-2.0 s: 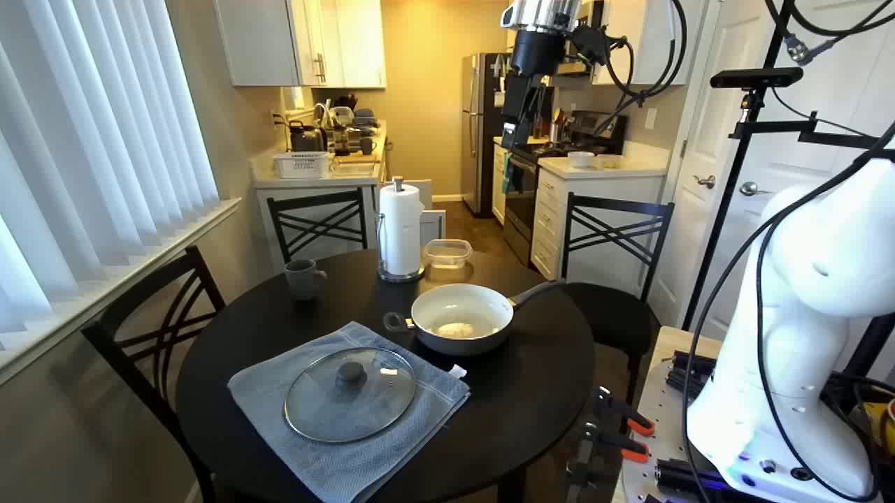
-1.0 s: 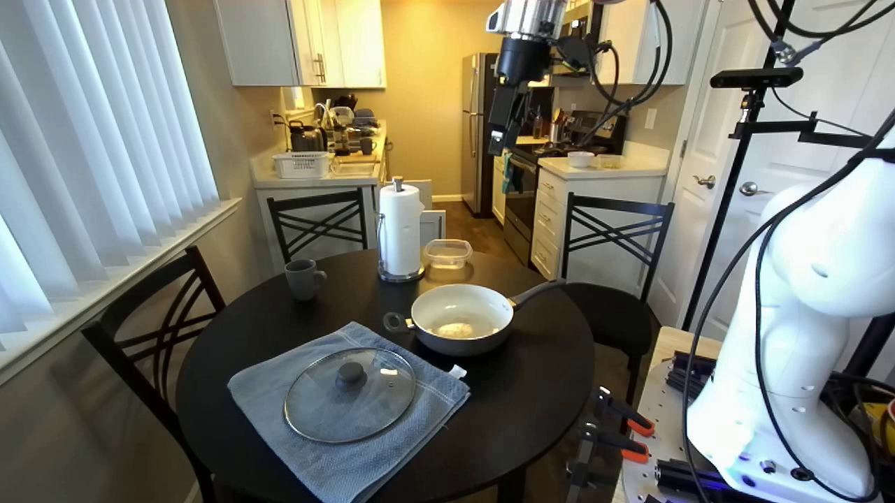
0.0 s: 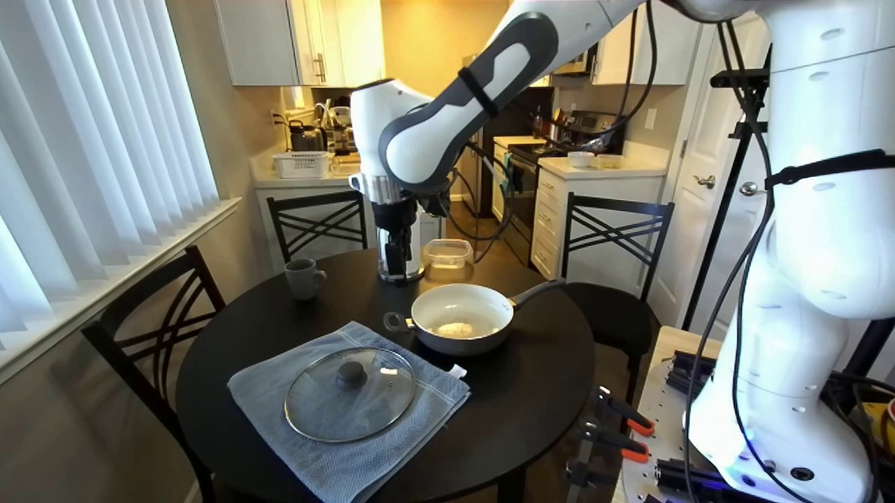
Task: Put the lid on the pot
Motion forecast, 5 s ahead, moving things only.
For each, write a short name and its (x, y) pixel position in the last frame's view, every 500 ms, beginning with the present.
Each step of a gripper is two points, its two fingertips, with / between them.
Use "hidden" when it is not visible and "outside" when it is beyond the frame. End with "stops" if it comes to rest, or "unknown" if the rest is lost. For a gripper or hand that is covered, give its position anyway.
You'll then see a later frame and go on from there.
gripper: (407, 261)/(402, 285) (383, 287)/(382, 314) (381, 290)/(380, 317) (374, 308)/(374, 336) (352, 353)/(357, 382) (353, 350)/(358, 377) (352, 364)/(358, 390) (348, 366)/(353, 393) (351, 364)/(355, 387) (351, 367)/(354, 383) (348, 363)/(351, 379)

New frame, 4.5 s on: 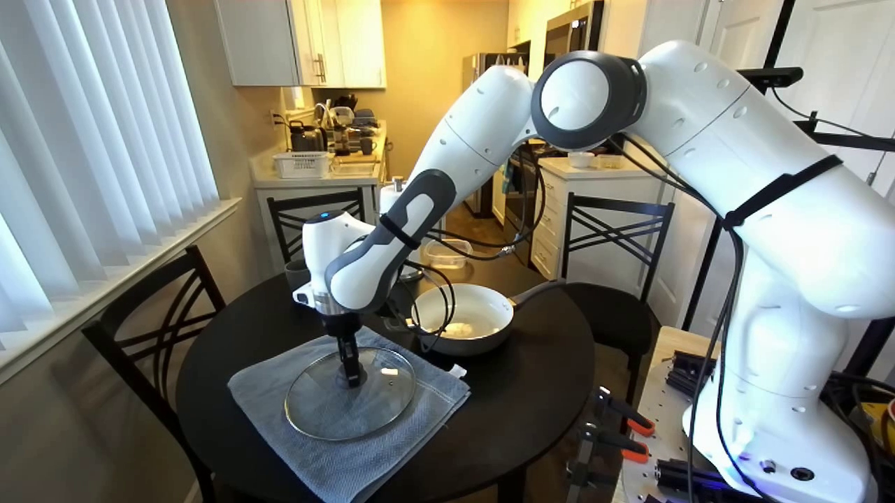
glass lid with dark knob: (351, 391) (353, 376) (355, 361) (369, 346) (408, 333) (443, 315) (465, 299) (470, 300) (458, 309) stops
gripper: (351, 367)/(354, 383) (347, 362)/(350, 378) (344, 333)/(346, 350) (370, 324)/(369, 340) (412, 310)/(408, 324) (448, 297)/(440, 308) (480, 272)/(471, 281) (474, 282)/(465, 292) (462, 294)/(453, 304) stops

